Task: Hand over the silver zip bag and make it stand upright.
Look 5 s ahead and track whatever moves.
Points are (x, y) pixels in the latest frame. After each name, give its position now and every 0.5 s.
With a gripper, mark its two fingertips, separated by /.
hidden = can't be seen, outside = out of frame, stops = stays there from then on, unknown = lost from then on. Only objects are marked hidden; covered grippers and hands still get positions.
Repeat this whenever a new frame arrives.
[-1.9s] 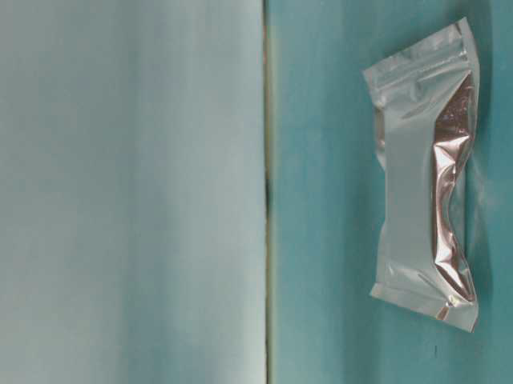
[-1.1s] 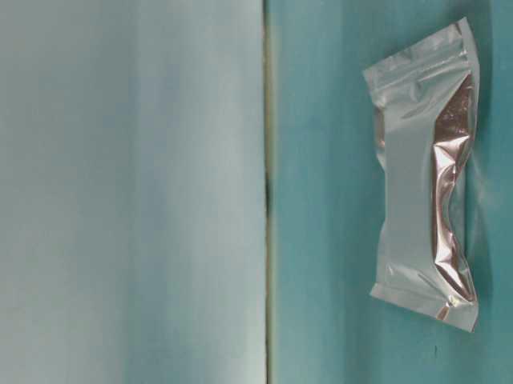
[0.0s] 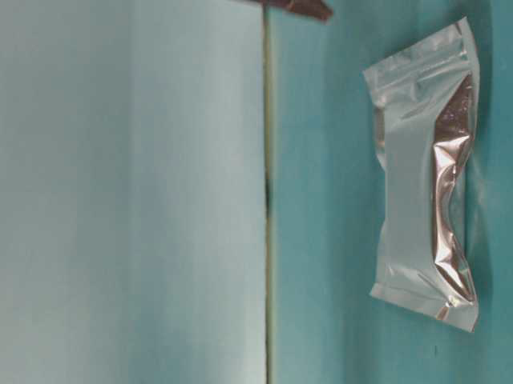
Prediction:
silver zip bag: (424, 178) (424, 178) (424, 178) (423, 177) (420, 174) (417, 171) (409, 175) (396, 182) (316, 159) (261, 147) (262, 150)
left gripper: (329, 15)/(383, 0) (367, 73)/(425, 16) (380, 94)/(427, 39) (395, 105)/(431, 59) (416, 102)/(436, 73) (436, 100)/(441, 87) (411, 97)/(411, 91) (357, 95)/(359, 90) (233, 122)/(234, 119) (176, 138)/(175, 137) (178, 145)/(178, 145)

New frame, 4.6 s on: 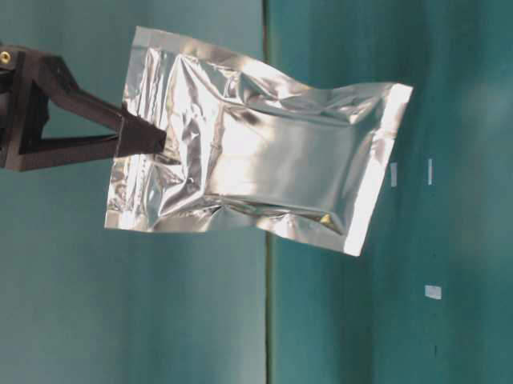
silver zip bag: (250, 145) (264, 152) (279, 158) (287, 157) (293, 159) (296, 162) stops
left gripper: (164, 141)/(163, 140) (182, 146)/(181, 146) (199, 152)/(199, 152) (208, 152)/(207, 153) (216, 154)/(215, 155) (220, 162)/(218, 161) (220, 166)/(219, 165) stops
right gripper: outside outside outside outside (211, 381)/(204, 382) (259, 337)/(245, 333) (315, 271)/(293, 272) (351, 215)/(323, 229) (374, 189)/(345, 207) (370, 161)/(348, 181) (368, 157)/(352, 171)

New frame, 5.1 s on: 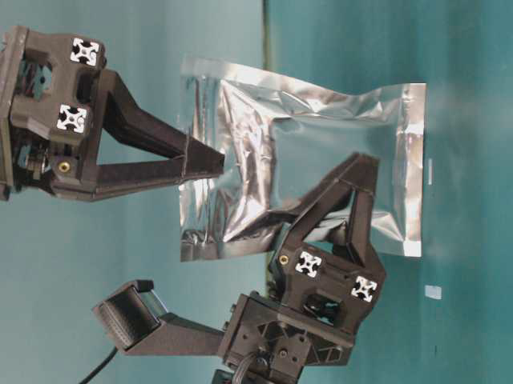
silver zip bag: (298, 163) (303, 163) (308, 162) (312, 159) (307, 158) (305, 159) (305, 160) stops
left gripper: (224, 164)/(222, 164) (229, 162)/(227, 162) (235, 159)/(233, 160) (243, 150)/(234, 159) (203, 113)/(182, 124) (114, 44)/(91, 36) outside outside outside outside outside
right gripper: (368, 156)/(353, 169) (372, 156)/(359, 168) (377, 157)/(366, 167) (384, 159)/(373, 169) (382, 159)/(371, 170) (381, 160)/(370, 170) (381, 161)/(370, 171) (381, 162)/(371, 172) stops

